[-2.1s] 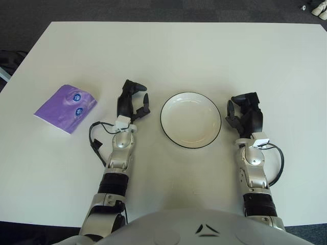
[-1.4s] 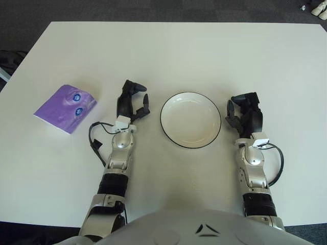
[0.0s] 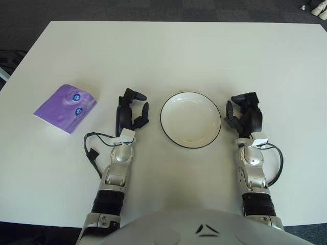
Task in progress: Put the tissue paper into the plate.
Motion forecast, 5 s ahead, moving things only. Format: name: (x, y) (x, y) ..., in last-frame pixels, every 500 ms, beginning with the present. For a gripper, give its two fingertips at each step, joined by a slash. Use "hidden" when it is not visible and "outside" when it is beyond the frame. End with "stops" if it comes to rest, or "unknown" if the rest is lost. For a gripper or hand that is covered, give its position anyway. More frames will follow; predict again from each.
left gripper: (147, 103)/(147, 99) (144, 102)/(143, 98) (134, 100)/(132, 95) (131, 99)/(118, 88) (133, 99)/(98, 74) (122, 93)/(62, 65) (107, 88)/(42, 61) (95, 85)/(27, 58) (96, 87)/(31, 59) (97, 89)/(36, 61) (98, 91)/(46, 64)

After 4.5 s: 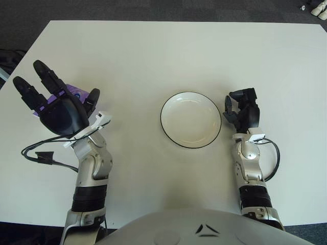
purple tissue pack: (66, 108) (65, 107) (64, 106) (63, 105) (62, 104) (62, 101) (63, 101) (64, 101) (66, 100) stops
left gripper: (97, 89)/(36, 61) (98, 91)/(46, 64) (99, 92)/(55, 66) (99, 93)/(64, 68) (100, 94)/(66, 69) (100, 95)/(69, 68) (102, 95)/(70, 67) (104, 96)/(69, 66) (103, 94)/(66, 64) (99, 91)/(75, 70) (99, 91)/(86, 77)
right gripper: (227, 96)/(229, 94) (228, 96)/(230, 94) (228, 97)/(230, 95) (228, 97)/(230, 95) (228, 97)/(230, 96) (227, 99)/(230, 97) (227, 100)/(230, 98) (228, 101)/(230, 99) (229, 101)/(231, 100) stops

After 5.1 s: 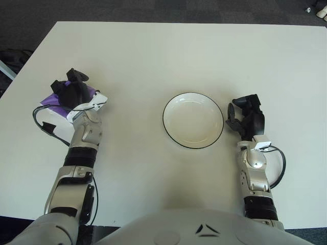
purple tissue pack: (69, 100) (70, 99) (72, 98) (78, 97) (88, 97) (99, 96) (113, 96) (104, 86) (107, 82) (115, 81) (123, 80)
left gripper: (99, 91)/(88, 79) (99, 90)/(92, 81) (100, 90)/(96, 82) (105, 90)/(102, 80) (115, 91)/(113, 81) (126, 93)/(125, 82) (140, 95)/(140, 85) (134, 86)/(135, 76) (137, 85)/(138, 75) (143, 86)/(144, 77) (148, 88)/(151, 80)

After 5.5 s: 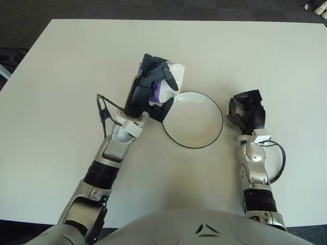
purple tissue pack: (161, 83) (183, 98) (192, 105) (193, 108) (187, 107) (183, 106) stops
white plate with dark rim: (193, 120) (193, 120) (193, 120) (193, 120) (189, 115) (184, 111) stops
left gripper: (173, 97)/(177, 90) (184, 116)/(189, 108) (190, 121)/(196, 114) (194, 124)/(203, 118) (196, 127)/(207, 123) (196, 129)/(211, 119) (198, 131)/(218, 109) (197, 129)/(220, 100) (197, 120)/(218, 84) (197, 112)/(217, 68) (179, 94)/(192, 59)
right gripper: (231, 99)/(234, 97) (232, 99)/(234, 97) (230, 100)/(232, 99) (232, 97)/(234, 95) (233, 97)/(235, 95) (232, 96)/(235, 94) (233, 94)/(235, 93) (235, 92)/(237, 92) (235, 94)/(236, 94) (234, 97)/(236, 95) (233, 97)/(235, 96)

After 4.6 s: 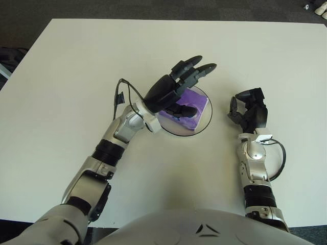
left gripper: (197, 111)/(216, 65) (175, 89)/(186, 58) (153, 72)/(158, 54) (133, 72)/(140, 60) (126, 76)/(133, 68) (128, 81)/(137, 77) (131, 85)/(142, 82) (134, 85)/(144, 81) (136, 85)/(146, 81) (137, 85)/(147, 82) (140, 88)/(146, 84)

